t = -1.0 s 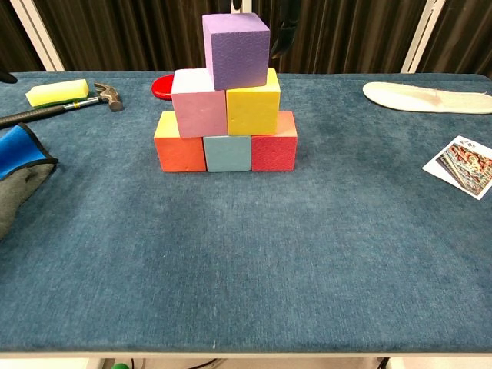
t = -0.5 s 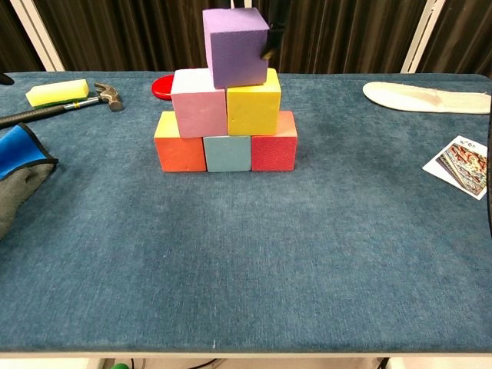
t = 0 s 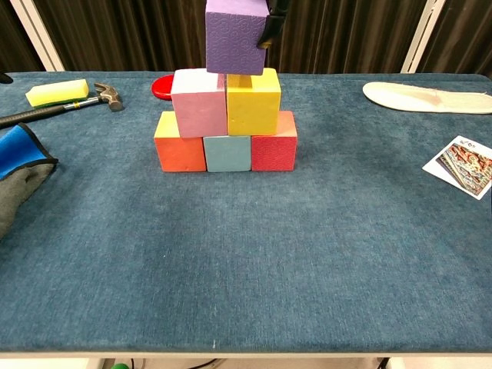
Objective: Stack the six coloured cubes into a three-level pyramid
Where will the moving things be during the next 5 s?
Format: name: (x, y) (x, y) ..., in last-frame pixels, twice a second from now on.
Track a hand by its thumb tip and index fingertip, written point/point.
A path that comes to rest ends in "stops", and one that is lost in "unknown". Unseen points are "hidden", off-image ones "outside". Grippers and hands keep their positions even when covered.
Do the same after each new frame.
purple cube: (236, 33) (222, 44) (216, 48) (217, 51) (218, 52) (218, 52) (218, 52) (217, 52) (216, 52) (211, 52) (209, 52)
left robot hand: (0, 139)/(12, 81) (0, 143)/(12, 85) (0, 146)/(8, 89) (0, 147)/(8, 90) (0, 147)/(10, 90) (0, 149)/(15, 90) (31, 172)/(60, 112) (73, 192)/(109, 134) (108, 201)/(143, 146) (121, 204)/(153, 150) (126, 204)/(156, 151)
right robot hand: (259, 46)/(228, 21) (244, 56)/(217, 29) (238, 59)/(211, 33) (239, 63)/(211, 36) (242, 64)/(212, 35) (251, 56)/(219, 13) (303, 54)/(275, 11) (330, 79)/(300, 48) (324, 115)/(285, 97) (317, 121)/(280, 101) (316, 118)/(279, 98)

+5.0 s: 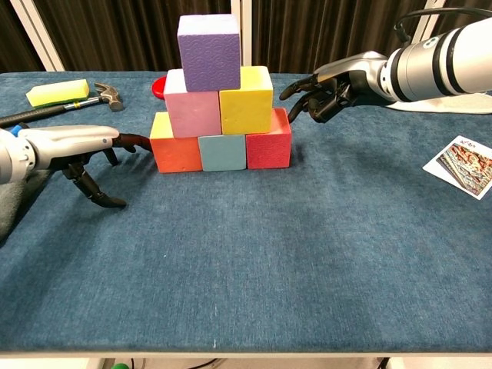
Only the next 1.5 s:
left robot hand: (126, 204)/(156, 151) (101, 197)/(136, 140) (37, 163)/(72, 95) outside
right robot hand: (316, 118)/(279, 98) (337, 111)/(302, 85) (383, 88)/(357, 43) outside

